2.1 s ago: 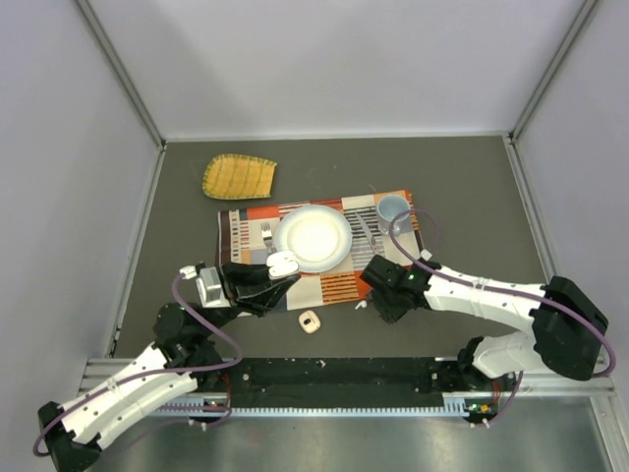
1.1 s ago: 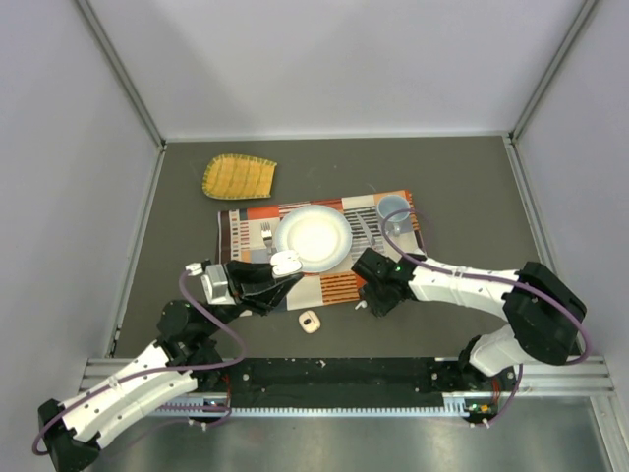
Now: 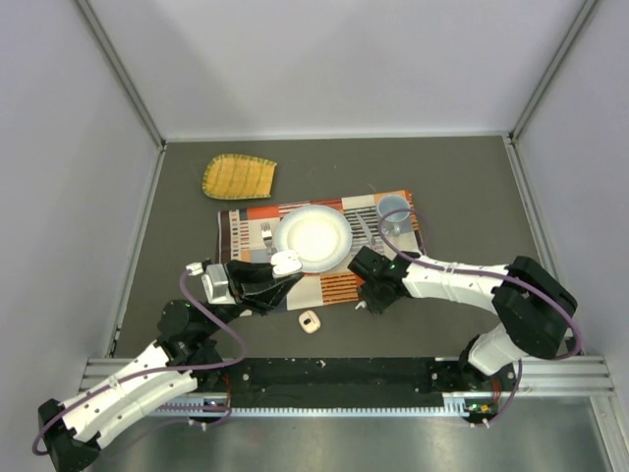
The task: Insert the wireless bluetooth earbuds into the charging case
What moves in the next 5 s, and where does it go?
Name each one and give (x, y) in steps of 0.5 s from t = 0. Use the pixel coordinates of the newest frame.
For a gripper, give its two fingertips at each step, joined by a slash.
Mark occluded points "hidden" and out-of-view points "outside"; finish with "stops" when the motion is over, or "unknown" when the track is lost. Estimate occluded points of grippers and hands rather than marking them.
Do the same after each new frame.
white charging case: (285, 264) (285, 264) (287, 263) (287, 263) (287, 263) (287, 263) (290, 262) (295, 262) stops
white earbud: (361, 305) (361, 305) (361, 305) (361, 305) (361, 305) (365, 300) (362, 280) (353, 251) (331, 240) (310, 250) (296, 256)
robot's left gripper: (297, 262)/(302, 272) (297, 262)/(302, 272) (298, 262)/(303, 271) (298, 262)/(303, 271) (298, 262)/(303, 271) (298, 261)/(303, 271) (302, 262)/(307, 271) (310, 263)/(314, 272) (309, 261)/(314, 270) stops
robot's right gripper: (363, 298)/(368, 305) (365, 299)/(369, 305) (365, 299)/(369, 305) (364, 299)/(369, 306) (364, 301)/(367, 306) (367, 299)/(370, 303) (378, 265)/(381, 267) (364, 234)/(369, 234) (333, 238)/(337, 236) (312, 244)/(315, 242) (298, 252)/(302, 249)

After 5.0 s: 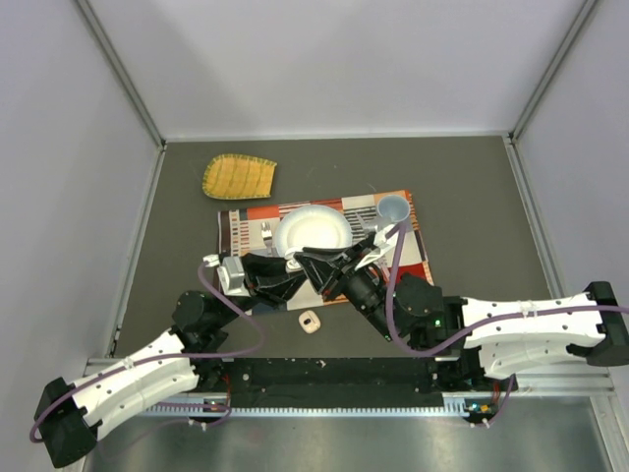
white charging case: (299, 261) (298, 261) (298, 261) (298, 260) (298, 259) (296, 259) (294, 259) (294, 259) (297, 260) (304, 266) (312, 273)
white earbud: (296, 257) (294, 257) (294, 257) (294, 258) (294, 260) (292, 261) (291, 262) (291, 262) (294, 263) (301, 269) (308, 276)
robot's left gripper: (310, 258)/(314, 267) (310, 258)/(314, 267) (310, 258)/(314, 267) (310, 258)/(314, 267) (309, 258)/(313, 267) (308, 258)/(313, 267) (306, 257)/(311, 266) (306, 257)/(311, 266) (308, 259)/(312, 269) (315, 269)/(319, 279) (323, 278)/(326, 288)
robot's right gripper: (298, 252)/(302, 249) (296, 253)/(300, 251) (297, 254)/(301, 252) (296, 256)/(300, 255) (296, 259)/(300, 257) (293, 261)/(300, 258) (292, 263)/(302, 257) (305, 249)/(310, 246) (329, 227)/(361, 222) (328, 239)/(358, 238) (322, 247)/(350, 248)

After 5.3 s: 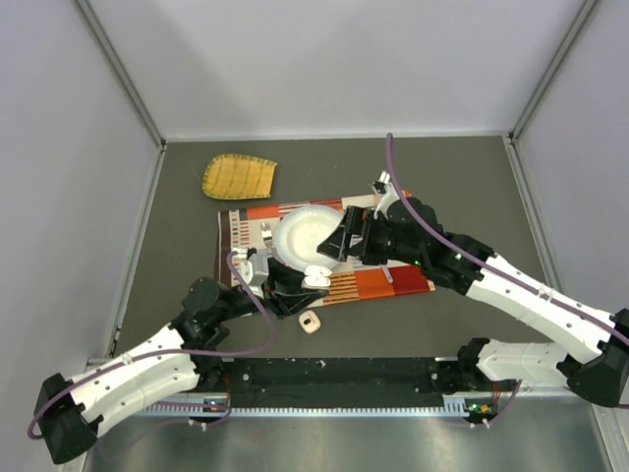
white charging case: (316, 277) (321, 275) (324, 273) (337, 283) (354, 303) (360, 318) stops
robot's left gripper: (325, 280)/(328, 290) (330, 279)/(332, 289) (331, 275)/(333, 283) (343, 287)/(346, 292) (362, 314)/(366, 314) (365, 326)/(370, 324) (364, 327)/(369, 324) (363, 328)/(368, 324) (356, 328)/(364, 324) (354, 323)/(364, 322) (321, 288)/(343, 292)
robot's right gripper: (320, 248)/(348, 250) (316, 260)/(344, 263) (341, 262)/(369, 270) (386, 246)/(409, 264) (387, 249)/(412, 267) (391, 250)/(415, 268) (392, 251)/(415, 269) (394, 252)/(416, 270) (394, 252)/(417, 270) (394, 252)/(417, 270) (403, 247)/(434, 259)

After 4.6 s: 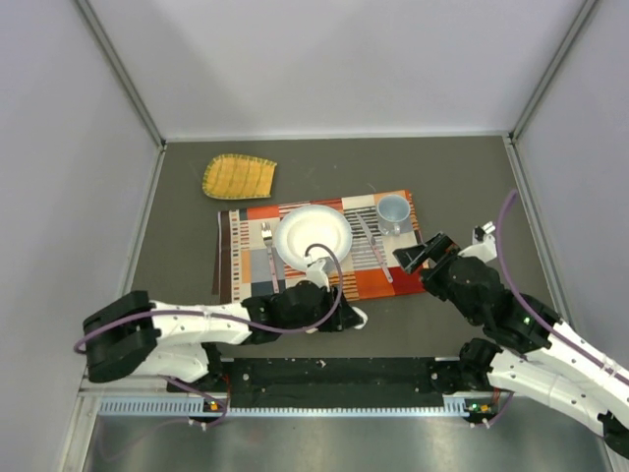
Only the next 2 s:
robot's left gripper: (352, 319)/(362, 319) (305, 280)/(332, 285) (243, 261)/(278, 263) (211, 245)/(244, 237) (206, 241)/(238, 235)
robot's right gripper: (396, 251)/(420, 269) (403, 246)/(436, 256) (430, 231)/(464, 246) (446, 231)/(478, 247) (462, 240)/(497, 253)

